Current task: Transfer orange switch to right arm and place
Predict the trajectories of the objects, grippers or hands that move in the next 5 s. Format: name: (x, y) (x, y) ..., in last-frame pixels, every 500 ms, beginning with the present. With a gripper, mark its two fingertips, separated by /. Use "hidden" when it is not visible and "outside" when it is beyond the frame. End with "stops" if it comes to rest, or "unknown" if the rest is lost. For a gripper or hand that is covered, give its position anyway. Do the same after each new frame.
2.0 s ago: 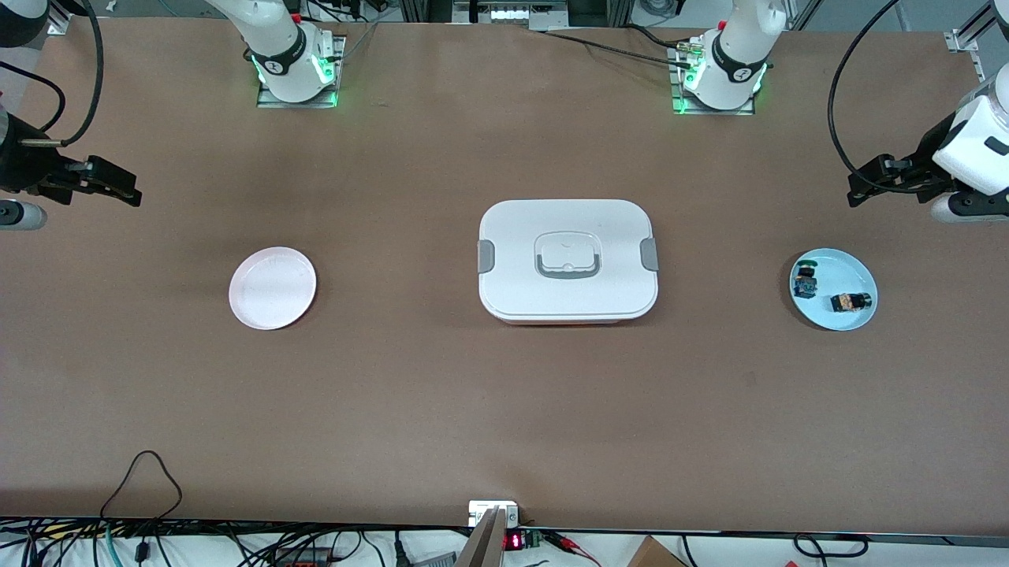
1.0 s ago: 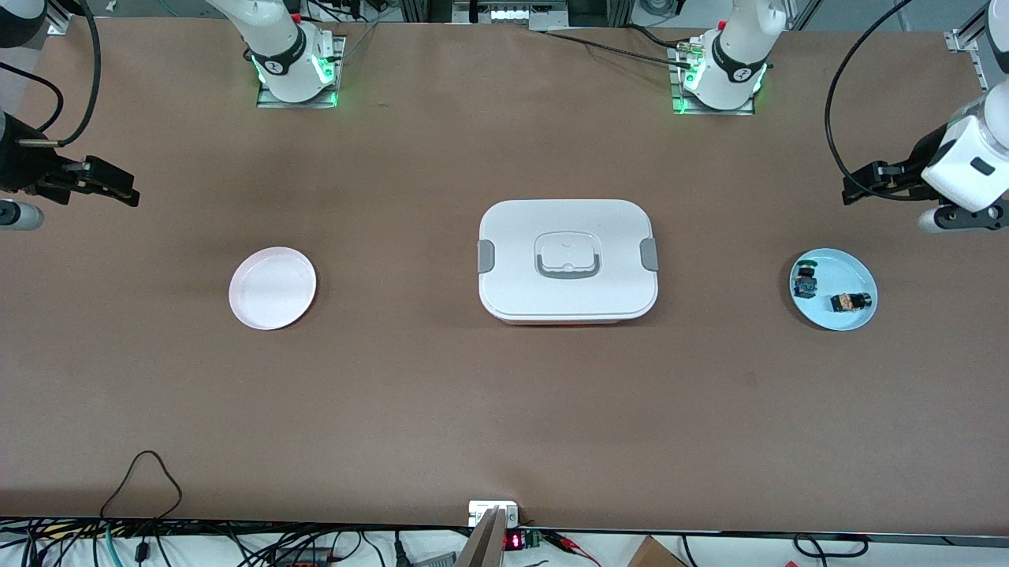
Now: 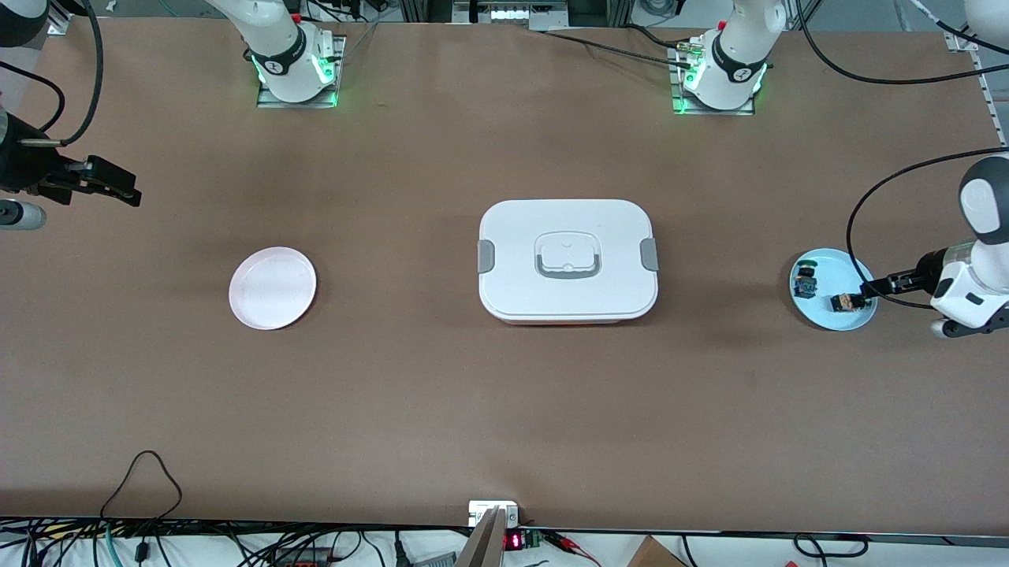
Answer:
orange and black switch: (851, 301) (851, 301) (851, 301) (851, 301) (851, 301) (820, 289) (783, 276) (734, 262) (638, 228) (526, 201) (482, 189)
robot's left gripper: (864, 291)/(910, 281) (853, 298)/(896, 293) (837, 302)/(878, 298) (831, 303)/(871, 299) (832, 302)/(862, 300) (849, 301)/(881, 299) (813, 278)/(850, 286) (717, 247)/(744, 270) (636, 206)/(644, 245) (519, 185)/(520, 232) (459, 157)/(458, 204)
robot's right gripper: (72, 198)/(135, 200) (72, 198)/(136, 200) (73, 199)/(136, 201) (74, 200)/(137, 202) (74, 200)/(137, 202) (75, 200)/(138, 202) (75, 200)/(138, 202) (101, 202)/(158, 200) (193, 207)/(222, 195) (280, 197)/(279, 185) (347, 194)/(332, 189)

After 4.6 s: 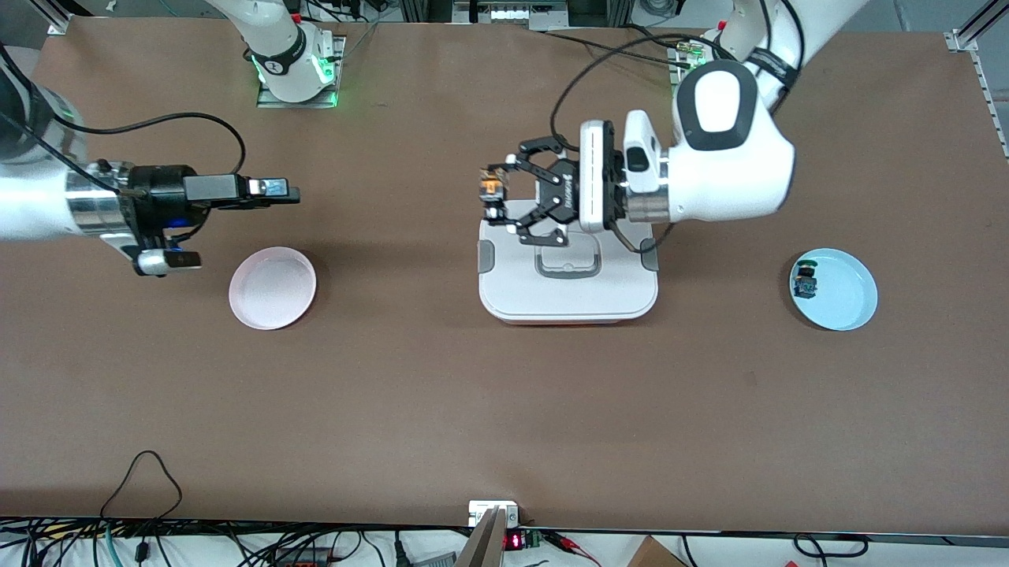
orange and black switch: (494, 195) (477, 186) (464, 178) (464, 178) (464, 178) (464, 178) (464, 178) (463, 177) (461, 176) (433, 193) (368, 223)
robot's left gripper: (487, 172)/(487, 219) (459, 158)/(458, 205) (459, 157)/(458, 204) (458, 157)/(458, 204) (458, 157)/(458, 204) (458, 157)/(457, 204) (458, 157)/(457, 204) (465, 150)/(464, 213) (498, 156)/(493, 219) (576, 172)/(570, 231) (636, 179)/(648, 230)
robot's right gripper: (300, 195)/(291, 187) (370, 189)/(356, 184) (439, 175)/(425, 164) (460, 187)/(445, 165) (471, 181)/(457, 156) (475, 178)/(465, 159) (476, 174)/(470, 163) (476, 174)/(470, 163) (476, 174)/(470, 163) (456, 189)/(450, 178) (385, 227)/(385, 217)

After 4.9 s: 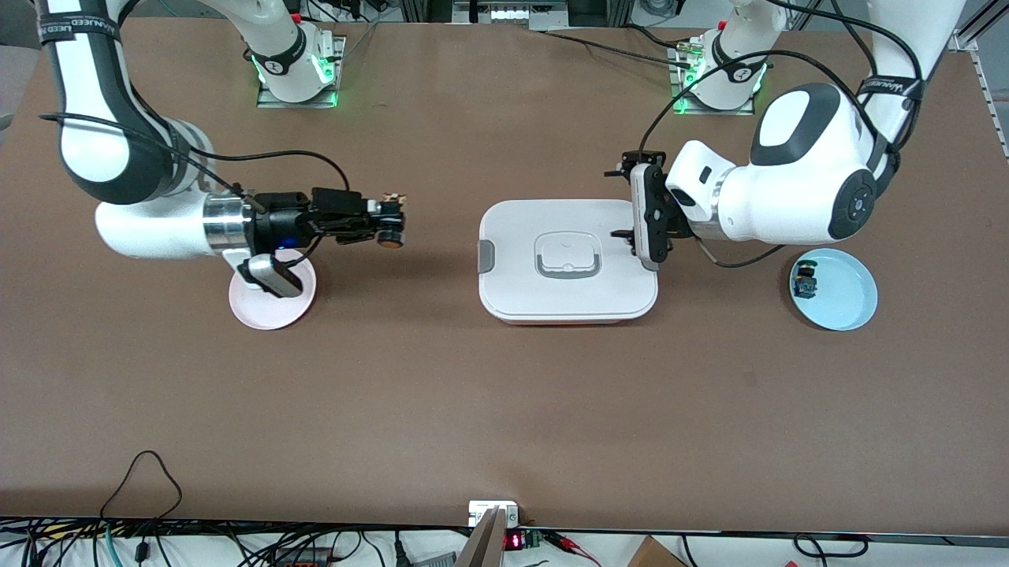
orange and black switch: (389, 221) (316, 229) (260, 257) (240, 277) (262, 280) (271, 283) stops
robot's left gripper: (611, 176)/(616, 230) (694, 187)/(723, 232) (734, 184)/(781, 220) (812, 206)/(878, 227) (833, 239)/(900, 246) (823, 206)/(889, 210) stops
robot's right gripper: (403, 221)/(400, 210) (323, 229)/(331, 217) (229, 267)/(239, 248) (222, 292)/(229, 274) (253, 289)/(258, 272) (270, 292)/(273, 276) (263, 298)/(266, 282) (244, 308)/(255, 270) (203, 310)/(230, 265) (191, 267)/(237, 240) (171, 236)/(224, 226)

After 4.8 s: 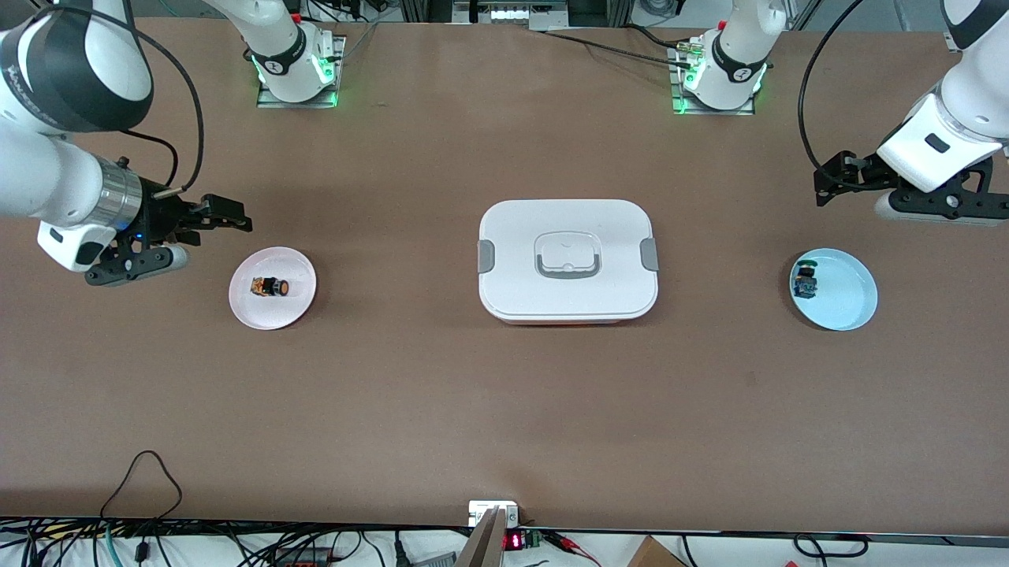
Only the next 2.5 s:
robot's right gripper: (198, 239)/(246, 226) (114, 240)/(172, 235) (78, 216)/(138, 219) (71, 226)/(131, 227) (69, 215)/(130, 215) (73, 214)/(135, 214)

